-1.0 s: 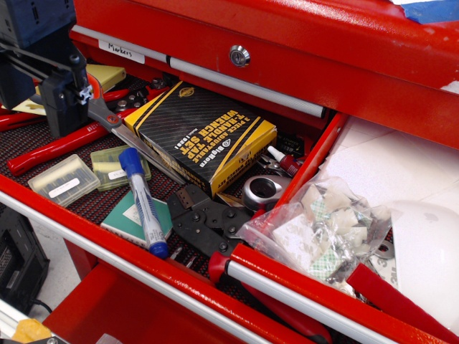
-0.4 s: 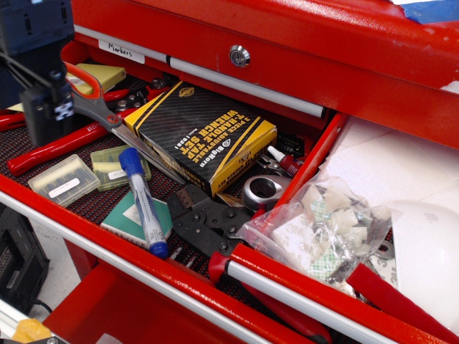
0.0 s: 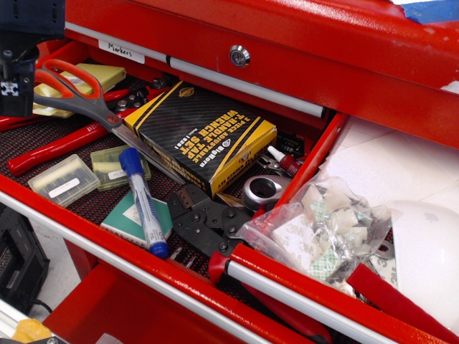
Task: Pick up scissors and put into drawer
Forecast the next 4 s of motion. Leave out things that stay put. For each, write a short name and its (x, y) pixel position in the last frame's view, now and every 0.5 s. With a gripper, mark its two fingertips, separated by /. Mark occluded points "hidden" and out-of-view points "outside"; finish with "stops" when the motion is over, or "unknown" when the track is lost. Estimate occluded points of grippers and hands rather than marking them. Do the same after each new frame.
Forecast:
orange and gray scissors: (98, 112) (98, 112) (98, 112) (98, 113) (88, 113) (77, 113) (70, 82) (79, 39) (204, 67)
black robot gripper: (17, 117)/(13, 95) (46, 114)/(62, 87) (75, 112)/(111, 80) (87, 131)/(119, 104) (87, 135)/(113, 114) (84, 136)/(103, 119) (81, 105)/(97, 93) (95, 62)/(109, 54) (240, 92)/(248, 82)

